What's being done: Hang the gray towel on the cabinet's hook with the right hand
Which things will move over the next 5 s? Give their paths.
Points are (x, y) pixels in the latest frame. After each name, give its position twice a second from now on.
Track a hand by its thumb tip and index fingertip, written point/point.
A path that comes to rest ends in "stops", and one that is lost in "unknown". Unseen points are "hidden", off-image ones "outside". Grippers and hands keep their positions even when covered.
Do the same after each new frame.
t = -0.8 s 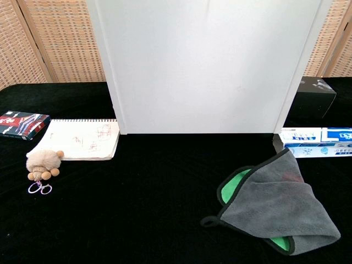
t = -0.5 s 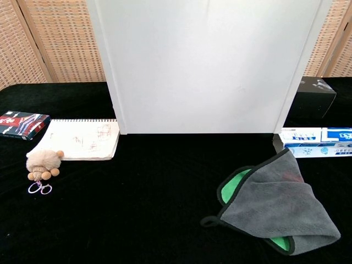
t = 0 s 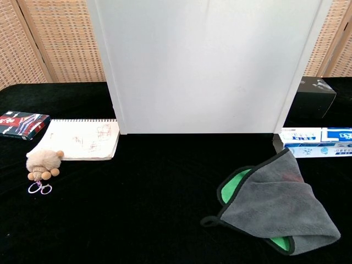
gray and green towel: (278, 207) (278, 207) (278, 207) (278, 207) (279, 206) (276, 205) (258, 180) (244, 155) (233, 127) (235, 96) (240, 98)
right robot hand: outside (320, 208)/(265, 151) (291, 230)/(240, 177) (277, 240)/(229, 194) (264, 222)/(243, 199) (254, 202)/(234, 181) (235, 146)/(223, 123) (231, 83)/(228, 68) (230, 27)/(233, 18) (236, 0)/(239, 0) (243, 0)/(245, 0)

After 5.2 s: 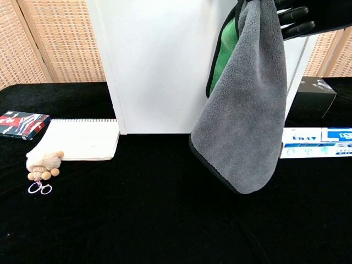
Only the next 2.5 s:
gray and green towel: (244, 98) (253, 103) (243, 114) (218, 128) stops
right robot hand: (246, 0)/(247, 0) (256, 4)/(251, 0) (256, 12)/(248, 7) (257, 10)/(240, 13) (304, 52)/(268, 43) (351, 84)/(339, 70)

